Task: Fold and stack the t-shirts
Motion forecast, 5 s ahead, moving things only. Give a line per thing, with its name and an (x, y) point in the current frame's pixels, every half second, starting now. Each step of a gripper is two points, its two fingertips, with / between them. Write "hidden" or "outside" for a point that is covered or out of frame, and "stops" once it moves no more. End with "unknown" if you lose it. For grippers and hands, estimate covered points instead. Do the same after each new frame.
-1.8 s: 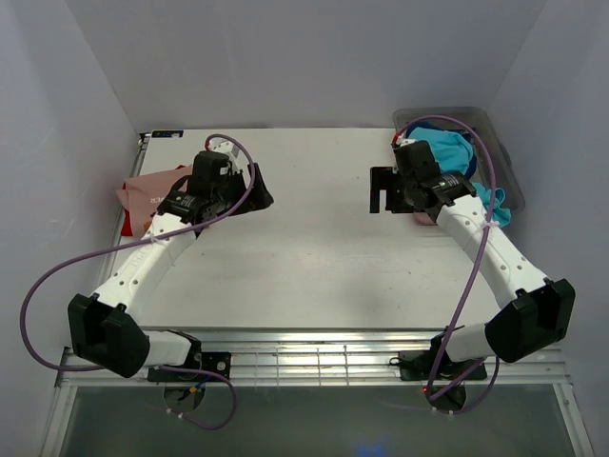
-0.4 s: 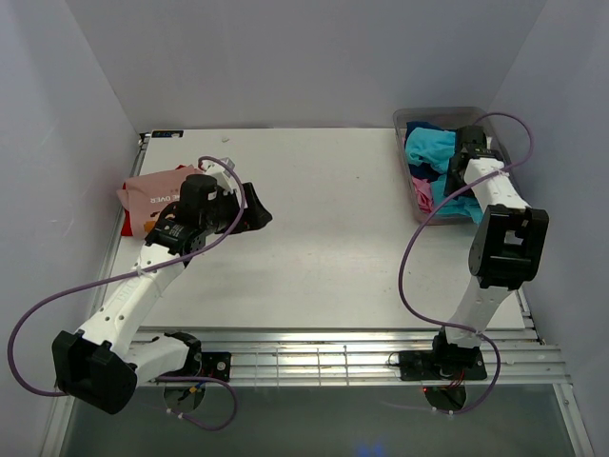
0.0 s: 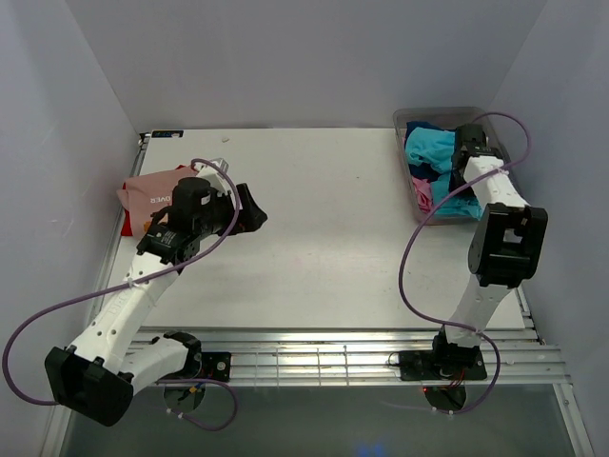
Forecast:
teal t-shirt: (450, 172) (405, 141) (378, 197) (366, 238) (371, 246) (371, 246) (371, 246) (366, 246) (332, 239) (298, 232) (265, 240)
left gripper: (267, 218)/(252, 230) (267, 223)/(252, 235) (265, 225)/(249, 239) (275, 227)/(257, 238) (298, 228)/(277, 234) (309, 228)/(290, 235) (312, 230)/(301, 234) (305, 228)/(302, 231) (283, 195)/(279, 199) (260, 162)/(256, 168) (251, 170)/(247, 176)
right gripper: (453, 194)/(458, 196) (405, 102)/(409, 108) (405, 185)/(410, 189) (404, 247)/(417, 249) (403, 255)/(424, 257) (405, 255)/(425, 257) (405, 261)/(425, 263) (402, 263)/(423, 265) (389, 240)/(410, 241) (376, 217)/(397, 218) (356, 221)/(376, 221)

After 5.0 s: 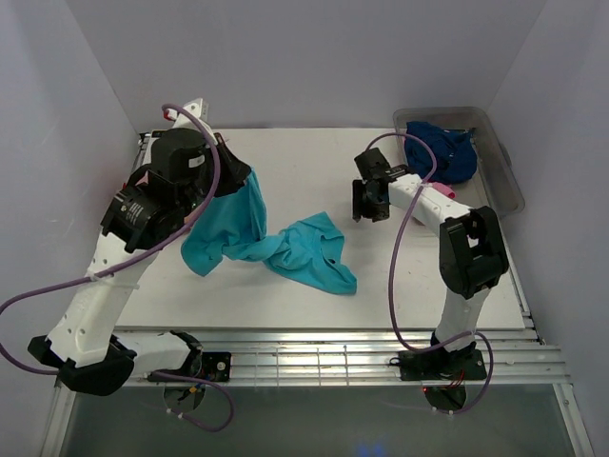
teal t-shirt: (265, 240) (289, 245) (293, 244) (280, 191) (297, 237) (309, 255) (312, 259) (312, 259) (312, 259) (312, 252) (311, 214)
left gripper: (251, 170)/(247, 176) (251, 179)/(247, 184) (239, 182)/(236, 188) (209, 184)/(207, 190) (218, 214)/(215, 220) (227, 228)/(224, 234) (229, 237)/(226, 243) (222, 246)/(219, 251) (216, 251)/(213, 256) (212, 245)/(209, 250) (210, 199)/(208, 205)
right gripper: (356, 221)/(376, 221) (323, 219)/(342, 219) (314, 205)/(324, 205) (354, 125)/(358, 130) (375, 241)/(381, 243) (348, 241)/(365, 240) (317, 213)/(337, 209) (307, 201)/(326, 197) (311, 201)/(323, 198) (328, 184)/(334, 184) (386, 127)/(390, 131)

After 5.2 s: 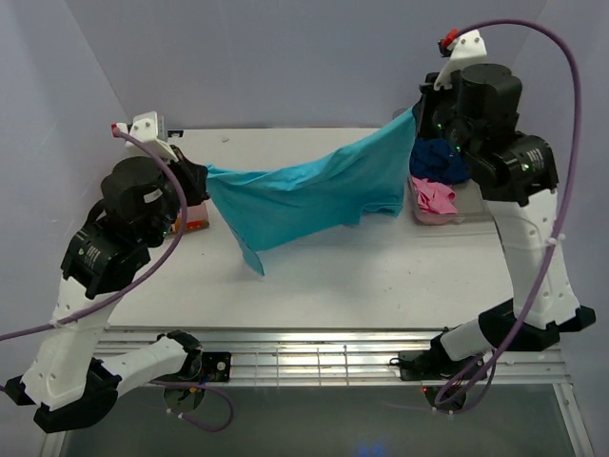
teal t-shirt: (312, 189) (337, 208) (365, 266) (321, 168) (316, 171) (314, 209) (313, 240) stops
left gripper: (208, 169)/(207, 176) (195, 150)/(191, 155) (246, 180)/(242, 187) (236, 90)/(234, 97) (231, 162)/(229, 168) (234, 220)/(220, 228) (229, 247)/(205, 257) (236, 246)/(210, 255) (242, 241)/(215, 251) stops
right gripper: (415, 110)/(418, 117) (469, 134)/(473, 141) (404, 142)/(409, 147) (406, 94)/(409, 100) (402, 146)/(405, 151) (391, 236)/(404, 240) (382, 300)/(404, 302) (372, 290)/(392, 291) (368, 293)/(387, 293) (374, 295)/(381, 296) (368, 313)/(374, 315)

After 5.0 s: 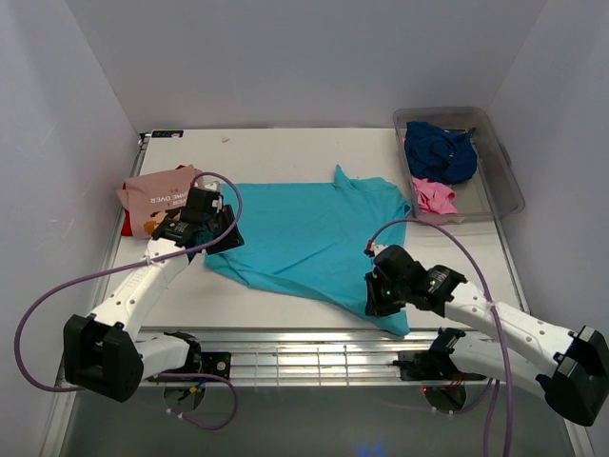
teal t-shirt: (314, 242) (319, 255) stops
left gripper: (245, 244)/(216, 253) (250, 242)/(221, 250) (250, 250)/(218, 258) (250, 257)/(216, 267) (250, 261)/(213, 270) (237, 265)/(227, 268) (241, 265)/(213, 272) (244, 263)/(214, 271) (246, 261)/(215, 269) (237, 266)/(229, 269) (234, 286)/(228, 289)
right gripper: (367, 314)/(373, 316) (365, 339)/(384, 335) (354, 322)/(373, 317) (343, 306)/(362, 299) (341, 300)/(360, 294) (342, 293)/(361, 288) (342, 282)/(361, 278) stops

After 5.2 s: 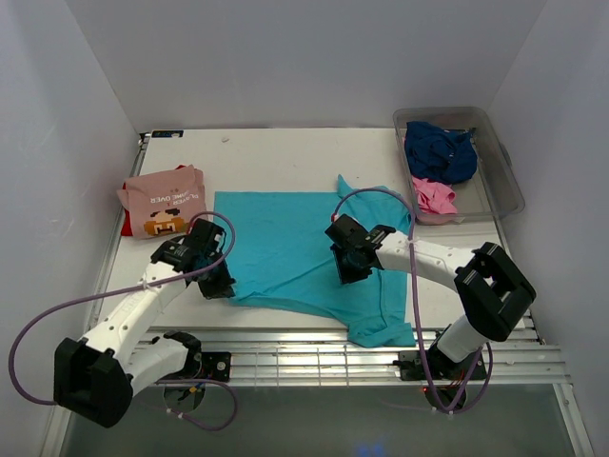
teal t-shirt: (319, 257) (315, 262) (313, 264) (312, 262) (308, 246) (304, 227) stops
left gripper: (233, 293)/(227, 296) (226, 305)/(219, 309) (233, 285)/(220, 289) (245, 264)/(241, 266) (242, 246)/(237, 248) (237, 225)/(232, 227) (238, 225)/(233, 226) (242, 232)/(236, 233) (242, 233)/(235, 235) (245, 207)/(224, 213) (245, 220)/(222, 230)
right gripper: (343, 284)/(362, 279) (343, 281)/(359, 278) (350, 270)/(361, 268) (366, 250)/(372, 250) (359, 228)/(365, 228) (358, 210)/(367, 210) (366, 221)/(380, 221) (369, 244)/(382, 244) (362, 242)/(379, 241) (365, 246)/(374, 245) (380, 257)/(386, 256)

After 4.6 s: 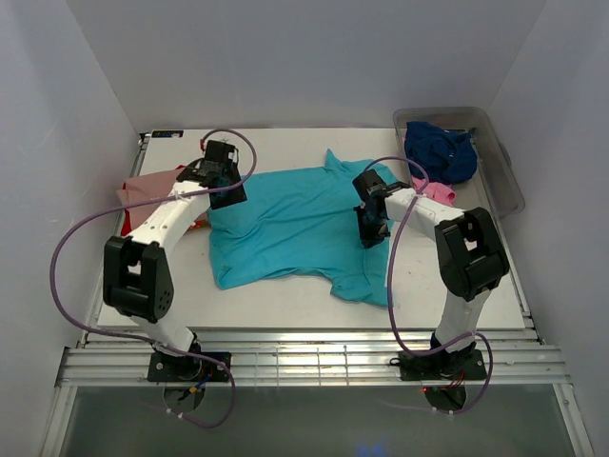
left gripper: (246, 200)/(221, 208) (245, 223)/(222, 233) (243, 245)/(223, 258) (242, 253)/(223, 267) (244, 255)/(217, 270) (244, 247)/(206, 268) (244, 252)/(205, 273) (243, 258)/(204, 278) (239, 263)/(205, 281) (231, 270)/(210, 281) (222, 276)/(214, 282)
right gripper: (366, 247)/(372, 246) (382, 259)/(388, 258) (397, 270)/(404, 270) (404, 261)/(419, 261) (395, 265)/(415, 265) (390, 265)/(410, 264) (386, 268)/(405, 266) (381, 270)/(400, 268) (382, 271)/(398, 269) (391, 269)/(402, 268) (400, 267)/(406, 268)

